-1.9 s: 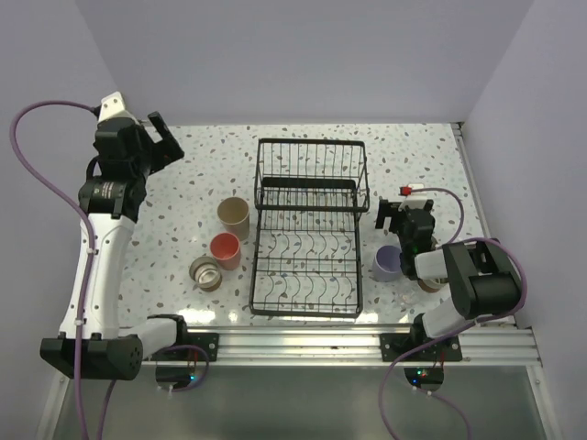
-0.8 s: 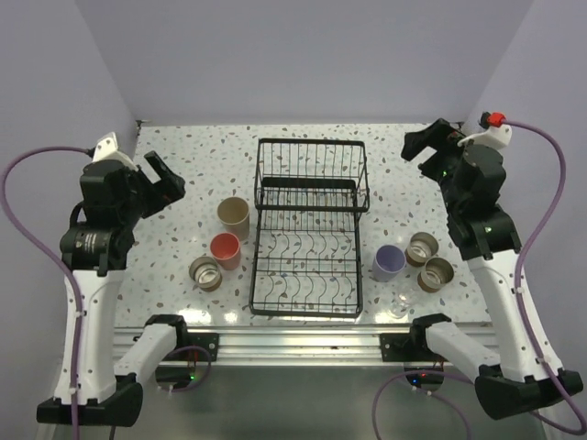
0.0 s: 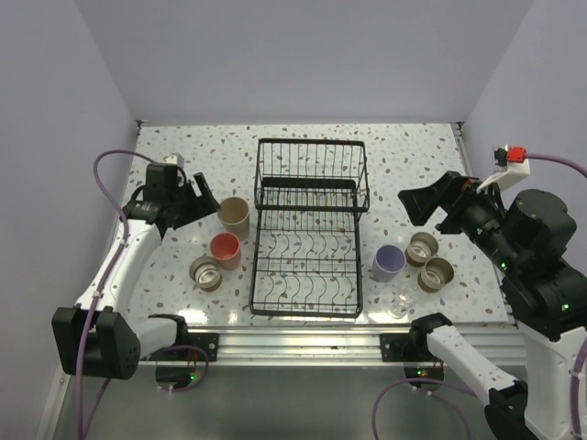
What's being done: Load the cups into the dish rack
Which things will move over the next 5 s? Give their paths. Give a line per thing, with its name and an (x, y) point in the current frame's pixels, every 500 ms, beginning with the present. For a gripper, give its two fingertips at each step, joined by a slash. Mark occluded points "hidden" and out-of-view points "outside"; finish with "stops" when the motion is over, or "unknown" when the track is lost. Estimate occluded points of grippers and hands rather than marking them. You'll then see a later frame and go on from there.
tall beige cup: (234, 217) (236, 217) (227, 202) (197, 151) (192, 117) (235, 122) (245, 129) (243, 130) (244, 133) (235, 137) (240, 143)
robot's left gripper: (195, 218)/(219, 207) (214, 217)/(229, 211) (208, 199)/(208, 199) (167, 150)/(167, 150) (170, 121)/(170, 121) (210, 123)/(210, 123) (221, 131)/(221, 131) (222, 132)/(222, 132) (223, 137)/(223, 137) (217, 140)/(217, 140) (220, 149)/(224, 144)
robot's right gripper: (401, 191)/(436, 193) (396, 203)/(430, 206) (395, 205)/(429, 208) (378, 188)/(407, 189) (352, 168)/(371, 174) (328, 145)/(336, 152) (279, 137)/(288, 149) (271, 117)/(273, 133) (246, 124)/(251, 141) (246, 115)/(247, 129) (246, 121)/(255, 133)

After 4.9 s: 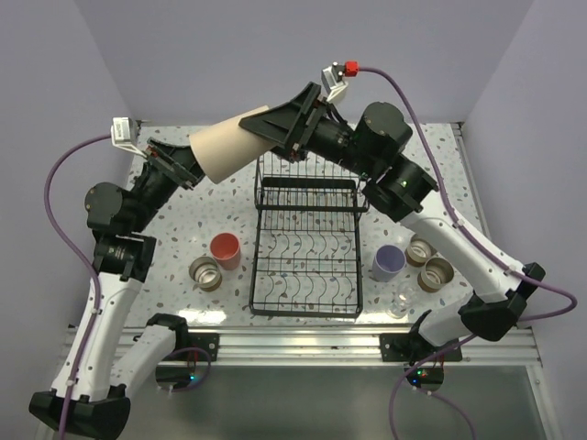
tall beige cup: (234, 143) (284, 147) (334, 150) (349, 163) (348, 170) (346, 170) (340, 169) stops
robot's left gripper: (221, 146)/(223, 143) (194, 178)/(208, 164) (175, 205)/(193, 190) (169, 213)/(189, 198) (162, 218)/(183, 203) (162, 216)/(184, 202) (162, 213)/(185, 199) (169, 215)/(194, 202) (192, 239)/(213, 230) (203, 244)/(216, 239) (210, 243)/(210, 243)
robot's right gripper: (244, 122)/(251, 133) (318, 98)/(334, 111) (346, 125)/(374, 129) (336, 148)/(365, 147) (338, 155)/(366, 154) (336, 160)/(373, 158) (350, 135)/(390, 136) (369, 163)/(408, 165) (377, 208)/(412, 211) (384, 222)/(420, 226) (384, 223)/(419, 227)

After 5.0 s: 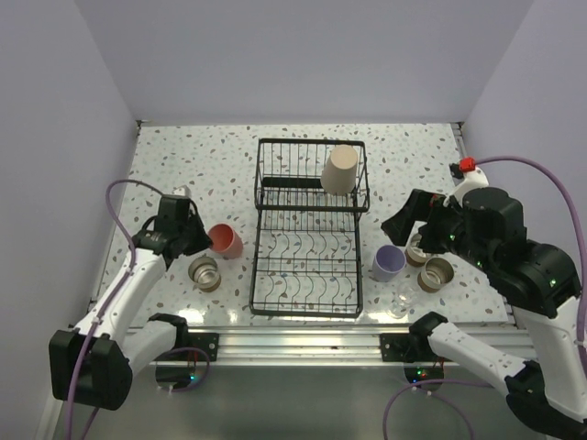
coral pink cup: (225, 240) (208, 197) (207, 167) (235, 156) (240, 150) (238, 152) (231, 154) (226, 154) (236, 159) (263, 151) (297, 150)
robot's left gripper: (210, 243)/(210, 243) (192, 197)/(192, 197) (187, 169)/(187, 169) (211, 148)/(211, 148) (218, 151)/(218, 151) (219, 155)/(219, 155) (217, 155)/(217, 155) (214, 156)/(214, 156) (211, 161)/(215, 160) (179, 200)/(198, 191) (168, 234)/(192, 221)
robot's right gripper: (384, 223)/(419, 227) (377, 221)/(413, 225) (352, 195)/(382, 196) (316, 147)/(329, 152) (286, 126)/(292, 139) (271, 124)/(278, 139) (250, 128)/(258, 143) (236, 136)/(244, 147) (241, 143)/(252, 151) (274, 121)/(290, 125) (293, 130)/(321, 127)

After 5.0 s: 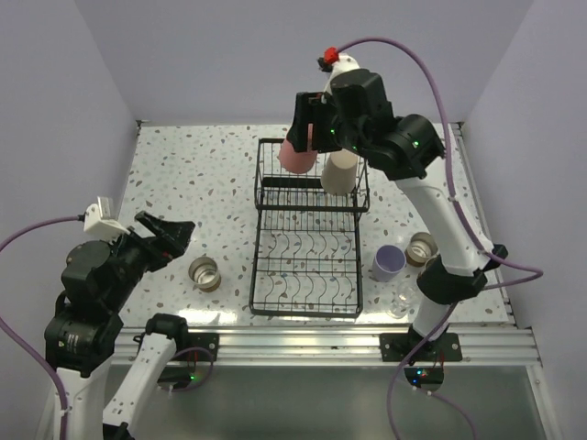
coral pink cup: (300, 149) (302, 164) (302, 170) (307, 170) (306, 170) stops
cream metal cup with brown band: (205, 273) (205, 273) (205, 273) (205, 273) (205, 273) (205, 273) (205, 273) (205, 273) (205, 273) (205, 274) (207, 239)
robot's left gripper: (167, 235)/(192, 222) (165, 242)/(189, 229) (163, 245)/(187, 232) (164, 249)/(188, 237) (167, 247)/(192, 233) (170, 244)/(194, 231) (172, 243)/(196, 230) (191, 256)/(210, 246) (200, 273)/(221, 264) (209, 273)/(226, 266) (216, 224)/(216, 224)
robot's right gripper: (292, 135)/(320, 131) (290, 153)/(316, 147) (286, 159)/(312, 153) (298, 158)/(323, 154) (295, 159)/(323, 154) (289, 159)/(324, 153) (292, 139)/(328, 134) (332, 162)/(369, 157) (343, 184)/(379, 178) (350, 193)/(386, 186) (346, 193)/(382, 186)

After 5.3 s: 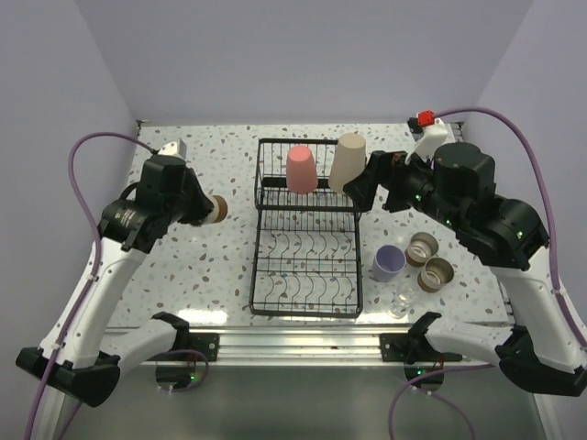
cream metal cup with brown band: (208, 209) (227, 166) (246, 170) (262, 175) (261, 175) (253, 170) (252, 170) (261, 162) (267, 146) (268, 151) (275, 157)
robot's left gripper: (211, 205)/(211, 205) (219, 171)/(219, 171) (232, 179)/(232, 179) (247, 183)/(247, 183) (246, 185)/(246, 185) (238, 180)/(238, 180) (237, 175)/(236, 176) (211, 175)/(225, 172) (206, 185)/(225, 180) (210, 185)/(229, 179) (216, 187)/(235, 180)
robot's right gripper: (347, 186)/(382, 180) (325, 179)/(346, 173) (294, 172)/(311, 167) (271, 155)/(288, 155) (267, 157)/(284, 159) (254, 158)/(270, 160) (252, 160)/(268, 161) (262, 145)/(283, 145) (262, 137)/(287, 131) (256, 147)/(281, 139) (264, 148)/(290, 138)

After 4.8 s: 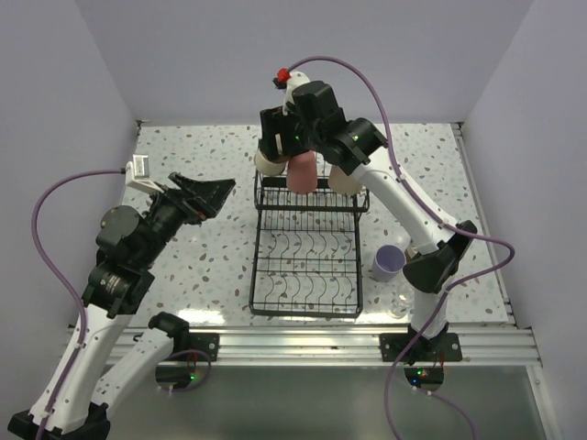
coral pink cup: (302, 169) (314, 170) stops
cream metal cup with brown band: (272, 155) (282, 161) (279, 167) (277, 170) stops
robot's left gripper: (213, 186)/(233, 180) (219, 185)/(239, 179) (223, 182)/(242, 176) (223, 184)/(242, 177) (227, 182)/(245, 176) (228, 182)/(247, 176) (229, 182)/(248, 176) (259, 171)/(281, 173) (349, 227)/(374, 246) (361, 256)/(386, 270) (368, 254)/(391, 264)
robot's right gripper: (263, 148)/(289, 139) (273, 155)/(298, 145) (271, 161)/(296, 150) (266, 162)/(297, 149) (266, 160)/(299, 147) (283, 147)/(319, 134) (294, 150)/(332, 140) (360, 176)/(401, 174) (396, 178)/(438, 187) (417, 185)/(461, 196) (441, 198)/(484, 211)

